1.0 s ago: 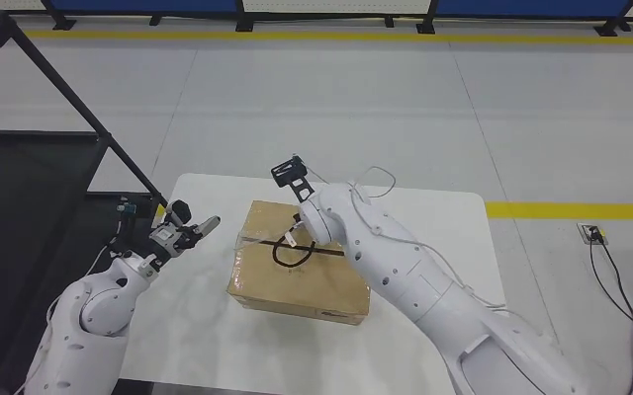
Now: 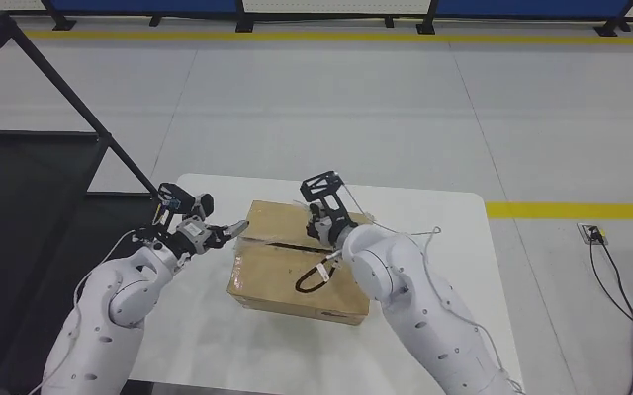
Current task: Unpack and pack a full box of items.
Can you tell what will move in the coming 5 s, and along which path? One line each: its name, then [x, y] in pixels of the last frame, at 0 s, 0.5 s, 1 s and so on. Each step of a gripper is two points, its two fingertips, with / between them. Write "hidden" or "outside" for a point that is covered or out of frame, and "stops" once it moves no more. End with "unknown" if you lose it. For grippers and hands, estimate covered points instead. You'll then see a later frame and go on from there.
clear packing tape strip: [292, 243] [295, 246] [295, 247] [296, 247] [297, 247] [298, 248] [299, 249] stops
robot's left gripper: [208, 196]/[250, 225] [220, 205]/[263, 235] [225, 209]/[265, 242] [225, 208]/[267, 240] [225, 207]/[267, 238] [227, 199]/[271, 226] [254, 203]/[293, 242] [262, 208]/[299, 249] [258, 206]/[296, 247] [219, 205]/[261, 233] [187, 208]/[232, 227]
robot's right gripper: [308, 213]/[308, 213] [311, 224]/[312, 223] [307, 228]/[318, 222] [301, 232]/[327, 219] [303, 230]/[350, 210] [299, 221]/[345, 206] [321, 221]/[361, 209] [311, 235]/[337, 225] [314, 243]/[335, 247] [308, 238]/[323, 248] [272, 241]/[294, 253]

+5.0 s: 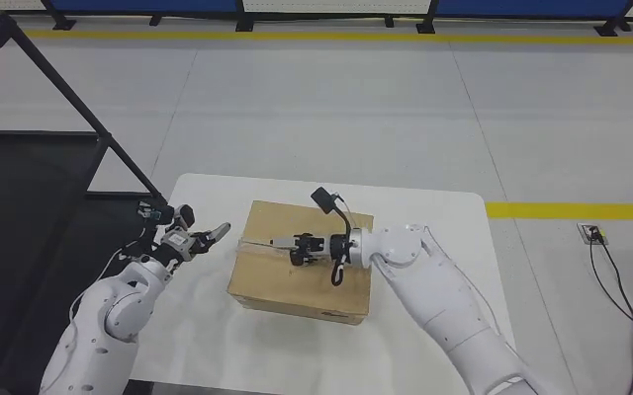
robot's left gripper: [187, 208]/[232, 227] [175, 217]/[220, 233] [169, 223]/[213, 237] [169, 222]/[212, 236] [172, 221]/[215, 236] [177, 218]/[220, 235] [182, 214]/[224, 233] [184, 211]/[226, 230] stops
robot's right gripper: [272, 241]/[294, 253] [246, 237]/[271, 246] [225, 236]/[253, 247] [216, 237]/[244, 246] [222, 237]/[249, 248] [243, 237]/[269, 249] [256, 238]/[282, 249] [265, 241]/[290, 250] [285, 241]/[312, 251] [303, 244]/[334, 255] [318, 244]/[347, 255]

